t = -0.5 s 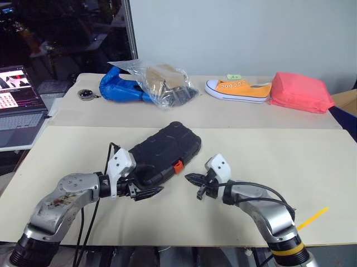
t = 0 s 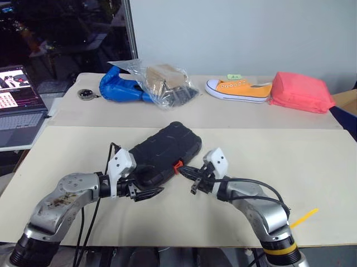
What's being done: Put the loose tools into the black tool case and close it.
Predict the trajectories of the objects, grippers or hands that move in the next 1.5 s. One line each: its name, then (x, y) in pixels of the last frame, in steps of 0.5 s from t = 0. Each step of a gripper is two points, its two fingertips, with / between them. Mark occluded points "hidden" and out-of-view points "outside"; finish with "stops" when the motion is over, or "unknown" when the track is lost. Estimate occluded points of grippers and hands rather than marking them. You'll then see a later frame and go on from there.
right gripper: (177, 169)/(179, 167) (175, 163)/(177, 161) (172, 163)/(174, 161) (169, 163)/(171, 161)

